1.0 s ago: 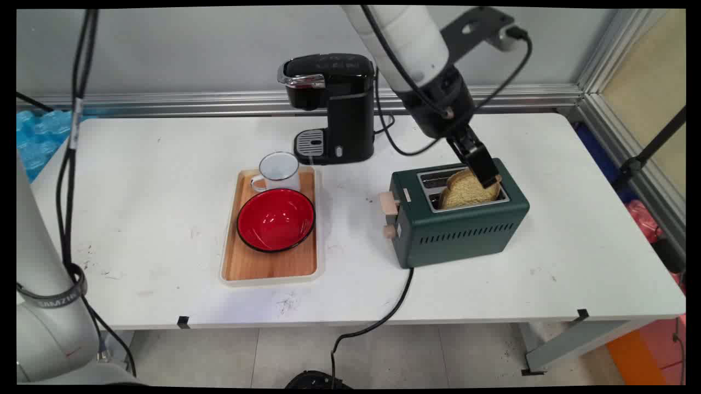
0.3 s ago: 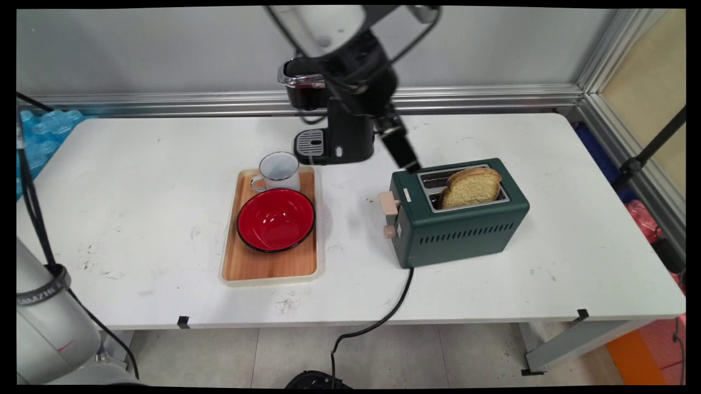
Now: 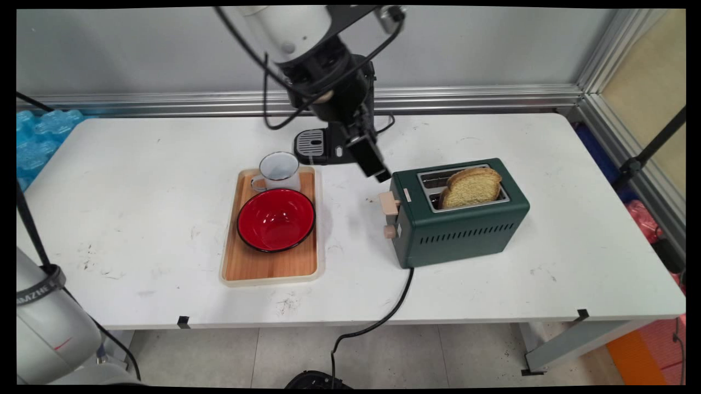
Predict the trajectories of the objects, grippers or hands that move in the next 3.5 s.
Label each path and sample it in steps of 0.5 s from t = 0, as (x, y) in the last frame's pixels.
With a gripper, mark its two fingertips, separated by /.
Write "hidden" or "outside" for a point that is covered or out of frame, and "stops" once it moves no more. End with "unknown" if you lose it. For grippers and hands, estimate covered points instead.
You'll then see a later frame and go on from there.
beige toaster lever: (388, 204) (388, 204) (388, 204) (388, 204) (388, 207) (387, 212) (387, 217) (387, 221)
robot gripper: (383, 182)/(386, 174) (370, 197)/(373, 190) (374, 210)/(379, 203) (383, 206)/(387, 201) (387, 207)/(392, 202) (387, 211)/(392, 206) (385, 215)/(389, 211) (383, 220)/(387, 216)

